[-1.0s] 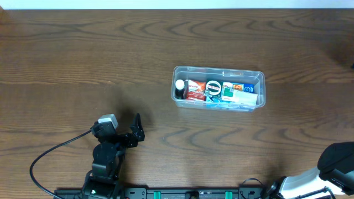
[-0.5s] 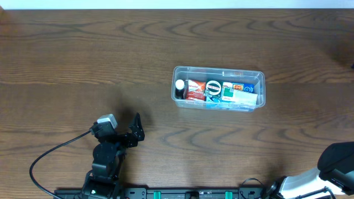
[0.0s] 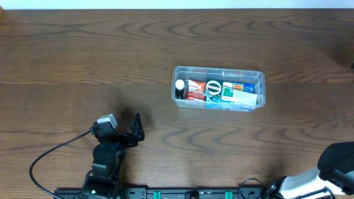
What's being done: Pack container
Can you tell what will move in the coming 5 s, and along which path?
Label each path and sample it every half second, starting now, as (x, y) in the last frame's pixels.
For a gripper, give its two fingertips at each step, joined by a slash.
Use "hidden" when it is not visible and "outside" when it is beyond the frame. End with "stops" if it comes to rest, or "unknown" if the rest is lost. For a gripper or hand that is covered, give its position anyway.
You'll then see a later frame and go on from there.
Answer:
robot's left gripper: (114, 118)/(138, 115) (116, 116)/(140, 114) (103, 114)/(127, 109) stops
robot's right gripper: outside outside outside outside outside outside outside (347, 130)/outside (318, 100)/(345, 118) (291, 99)/(314, 108) (267, 107)/(296, 110)

